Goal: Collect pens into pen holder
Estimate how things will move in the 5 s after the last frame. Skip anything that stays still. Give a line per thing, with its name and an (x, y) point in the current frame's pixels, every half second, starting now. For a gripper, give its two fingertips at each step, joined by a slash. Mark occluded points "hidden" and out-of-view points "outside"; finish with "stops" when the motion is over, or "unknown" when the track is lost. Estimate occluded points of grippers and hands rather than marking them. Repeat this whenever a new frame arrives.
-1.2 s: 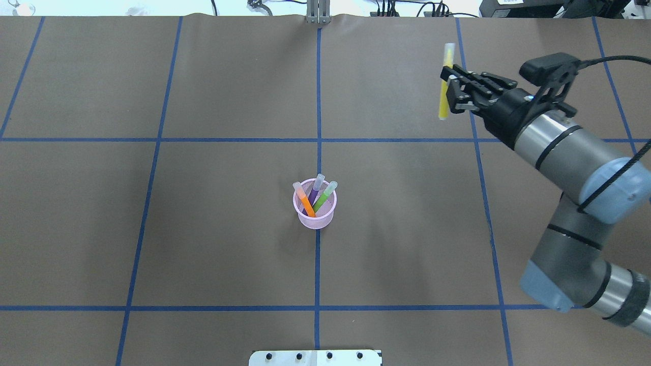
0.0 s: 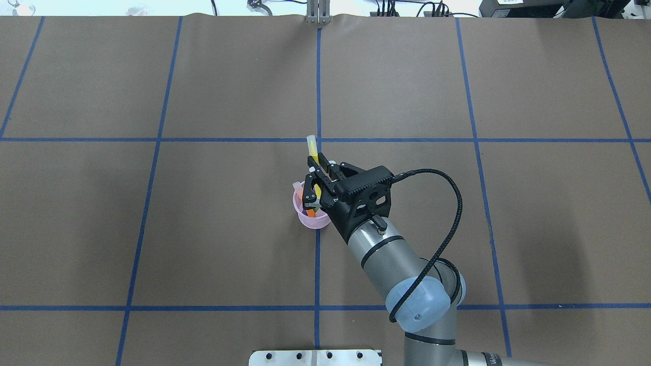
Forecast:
yellow highlighter pen: (315, 170) (312, 184) (309, 198) (306, 208) stops
robot's right gripper: (310, 158)/(318, 156) (310, 168)/(317, 166) (305, 179)/(317, 175) (283, 169)/(321, 157) (306, 104)/(347, 95) (381, 48)/(420, 47) (483, 25)/(523, 24) (596, 32)/(636, 24) outside outside outside

